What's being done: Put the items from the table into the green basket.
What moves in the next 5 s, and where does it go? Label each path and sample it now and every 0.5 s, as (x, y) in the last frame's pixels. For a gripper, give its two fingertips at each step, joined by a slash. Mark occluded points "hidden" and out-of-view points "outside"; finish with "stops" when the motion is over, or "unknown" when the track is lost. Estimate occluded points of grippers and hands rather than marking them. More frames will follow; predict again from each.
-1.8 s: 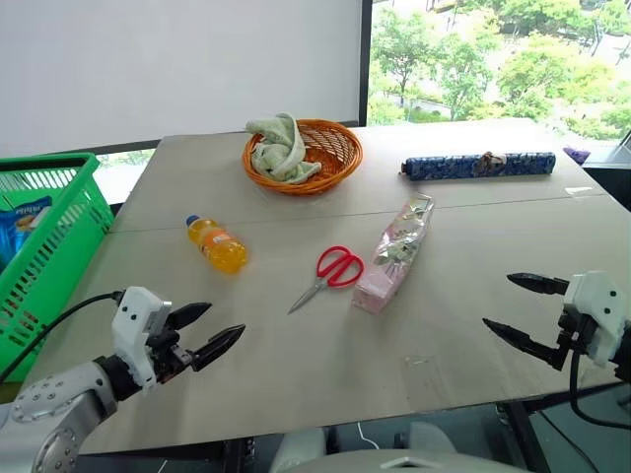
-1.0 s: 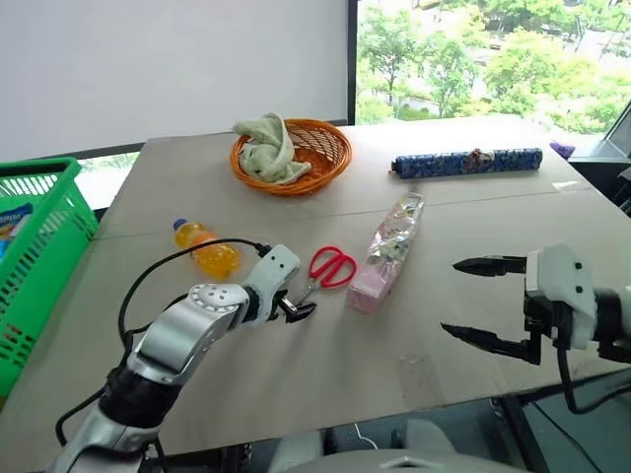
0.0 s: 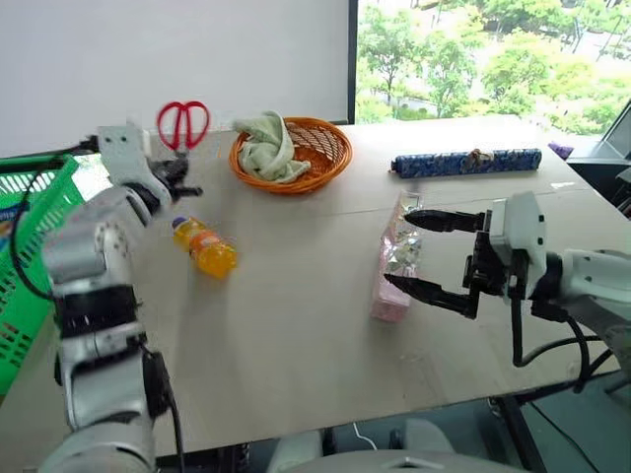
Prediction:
red-handled scissors: (182, 134) (135, 177) (118, 218) (147, 210) (139, 212) (139, 212) (140, 213) (135, 214) (145, 206) (137, 209) (137, 210)
orange soda bottle: (206, 247) (191, 250) (187, 251) (218, 236) (223, 231) (211, 220) (199, 209) (72, 178) hidden hidden hidden
left gripper: (179, 158)/(186, 160) (126, 192)/(135, 195) (114, 221)/(141, 223) (151, 239)/(196, 243) (204, 205)/(245, 223) (194, 210)/(234, 220) (184, 214)/(223, 218) (62, 191)/(101, 192) outside outside outside
right gripper: (403, 217)/(384, 275) (409, 217)/(385, 271) (407, 221)/(386, 277) (415, 216)/(397, 271) (414, 218)/(397, 274) (413, 211)/(396, 267) (413, 203)/(395, 260) (390, 163)/(368, 221) (356, 141)/(335, 205) (347, 149)/(331, 220) (352, 157)/(339, 228)

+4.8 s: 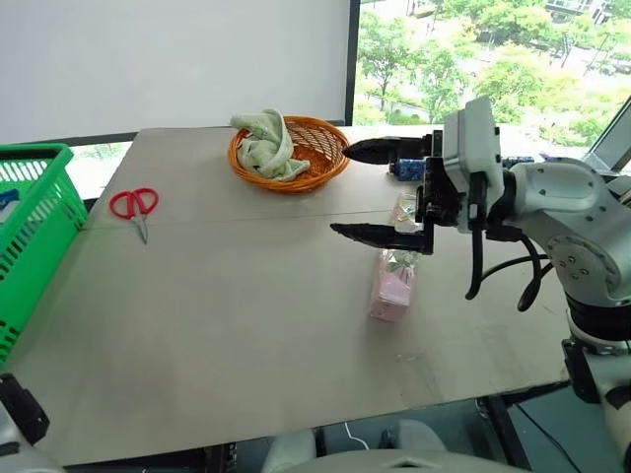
red-handled scissors: (136, 210) (138, 210) (139, 213) (131, 222) (131, 222) (120, 226) (135, 218) (162, 205) (153, 208) (143, 215) (137, 221)
long pink plastic-wrapped package: (397, 259) (398, 258) (397, 257) (389, 256) (399, 257) (378, 246) (337, 242) (300, 248) (293, 251) (285, 251) (269, 253)
left gripper: outside outside (225, 178)/(261, 181) (373, 250)/(385, 257) (400, 261)/(412, 269) (371, 257)/(376, 261) (302, 258)/(314, 263) (243, 262)/(267, 271) (277, 240)/(308, 258) (282, 247)/(304, 261) (270, 246)/(281, 252)
right gripper: (342, 152)/(329, 226) (368, 164)/(354, 231) (402, 183)/(386, 241) (468, 228)/(447, 276) (475, 234)/(452, 282) (468, 231)/(444, 281) (438, 229)/(421, 280) (409, 228)/(398, 280) (417, 232)/(404, 283) stops

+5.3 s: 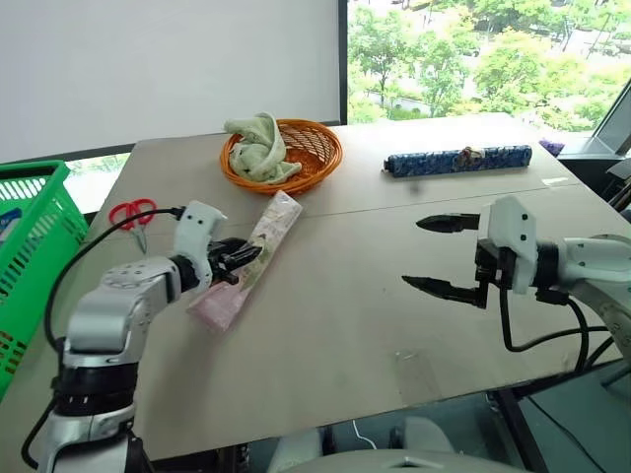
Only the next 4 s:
red-handled scissors: (135, 220) (151, 211) (147, 213) (143, 215) (140, 216) (153, 205) (153, 203) (152, 202) (139, 208)
long pink plastic-wrapped package: (246, 262) (277, 266) (283, 272) (289, 278) (269, 248) hidden hidden (5, 215) hidden
left gripper: (247, 240)/(262, 247) (195, 218)/(225, 225) (232, 242)/(252, 247) (268, 265)/(278, 269) (256, 246)/(261, 249) outside outside outside (208, 180)/(249, 195)
right gripper: (415, 223)/(401, 276) (366, 188)/(356, 252) (373, 196)/(363, 259) (380, 205)/(369, 265) (380, 204)/(369, 265) (335, 166)/(323, 232) (314, 151)/(303, 222) (309, 141)/(298, 216) (409, 180)/(387, 228)

